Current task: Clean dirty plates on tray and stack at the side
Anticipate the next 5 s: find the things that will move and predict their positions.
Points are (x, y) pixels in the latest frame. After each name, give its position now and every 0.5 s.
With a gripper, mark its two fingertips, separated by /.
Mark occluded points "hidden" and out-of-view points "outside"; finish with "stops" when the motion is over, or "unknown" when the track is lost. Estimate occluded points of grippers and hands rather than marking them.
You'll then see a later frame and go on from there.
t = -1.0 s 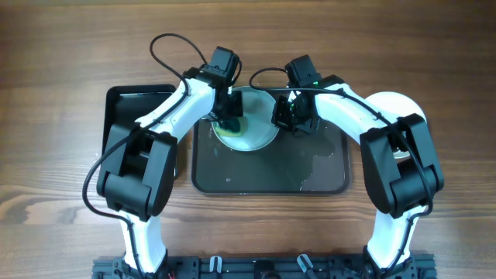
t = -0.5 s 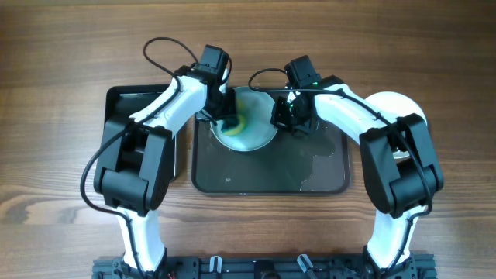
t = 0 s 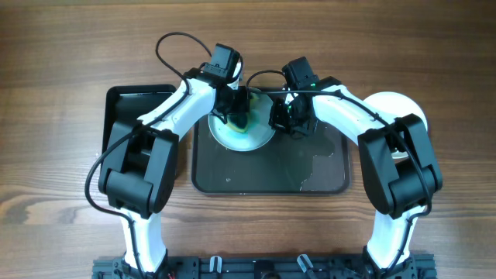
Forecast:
white plate: (242, 119) (242, 121) (241, 120) (244, 122) (266, 115) (308, 87) (318, 95) (355, 112) (391, 121) stops
green and yellow sponge: (241, 115) (234, 125) (228, 119) (219, 110) (213, 104) (218, 108) (219, 109) (219, 109) (204, 111) (163, 118) (150, 127)
robot's left gripper: (243, 109)/(243, 109) (231, 121)/(232, 121) (229, 122)/(229, 122) (217, 100)/(217, 100) (209, 96)/(209, 96) (217, 100)/(217, 100) (218, 100)/(218, 100) (218, 100)/(218, 100) (218, 100)/(218, 100) (149, 107)/(149, 107) (130, 129)/(151, 125)
robot's right gripper: (274, 128)/(274, 128) (274, 128)/(274, 128) (274, 128)/(274, 128) (273, 128)/(273, 129) (304, 120)/(304, 120) (340, 94)/(341, 94) (337, 96)/(337, 96) (399, 111)/(399, 111) (417, 136)/(426, 146) (358, 114)/(379, 122) (349, 120)/(374, 128)

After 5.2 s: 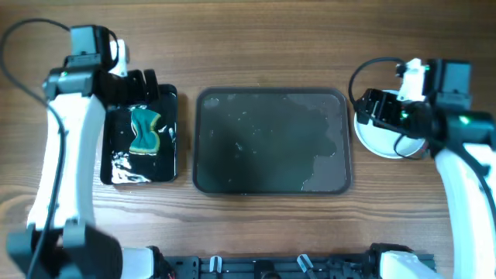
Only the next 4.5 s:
robot's left gripper: (116, 97)/(156, 90) (116, 96)/(156, 89) (116, 96)/(156, 89) (116, 96)/(156, 89) (116, 97)/(156, 89) (114, 98)/(157, 94) (121, 140)/(165, 141) (130, 147)/(172, 150) (130, 147)/(172, 150) unknown
robot's right gripper: (357, 105)/(394, 114) (391, 132)/(441, 136) (363, 120)/(411, 111) (344, 148)/(384, 139) stops

